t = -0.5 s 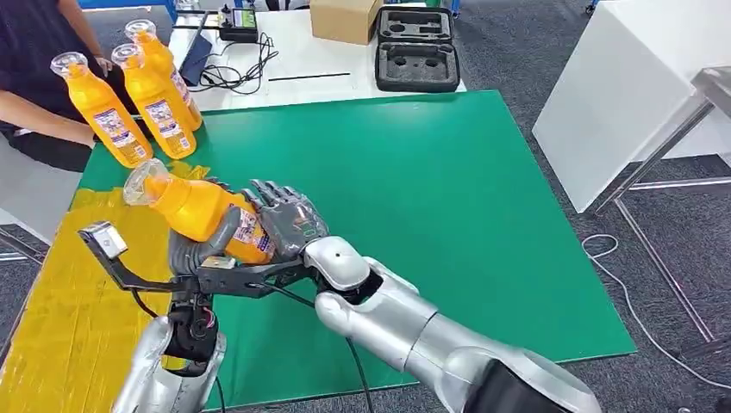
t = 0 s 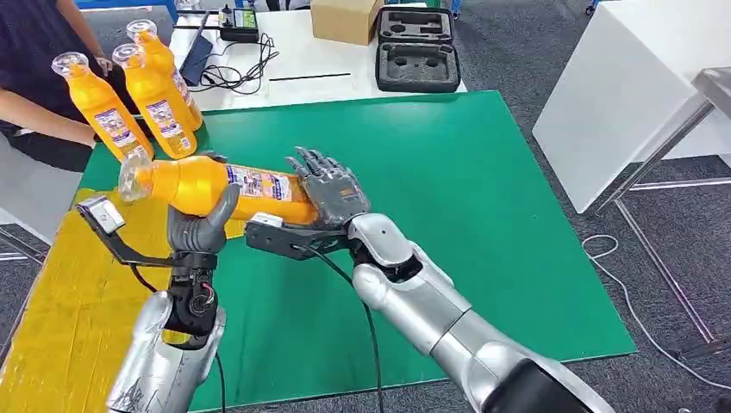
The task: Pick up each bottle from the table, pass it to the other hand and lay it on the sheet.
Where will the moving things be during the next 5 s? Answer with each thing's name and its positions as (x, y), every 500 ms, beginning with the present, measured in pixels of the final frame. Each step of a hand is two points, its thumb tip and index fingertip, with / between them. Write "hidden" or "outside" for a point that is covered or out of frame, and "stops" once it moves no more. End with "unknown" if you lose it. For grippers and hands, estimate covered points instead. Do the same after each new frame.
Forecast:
orange juice bottle: (226, 191) (182, 184) (138, 178) (101, 171) (78, 187) (117, 220) (142, 267) (168, 262) (179, 258) stops
left robot hand: (234, 188)/(218, 159) (204, 183)/(184, 159) (174, 177)/(150, 159) (114, 193)/(91, 139) (117, 210)/(99, 159) (146, 234)/(143, 194) (176, 280)/(176, 238) (186, 276)/(187, 227) (193, 276)/(199, 229) (141, 236)/(137, 195) (49, 169)/(28, 135)
right robot hand: (288, 200)/(289, 159) (313, 181)/(319, 136) (339, 163)/(350, 113) (373, 148)/(383, 95) (380, 149)/(387, 97) (375, 146)/(379, 94) (348, 140)/(352, 88) (344, 138)/(347, 88) (345, 139)/(349, 89) (351, 140)/(354, 88) (359, 141)/(361, 86)

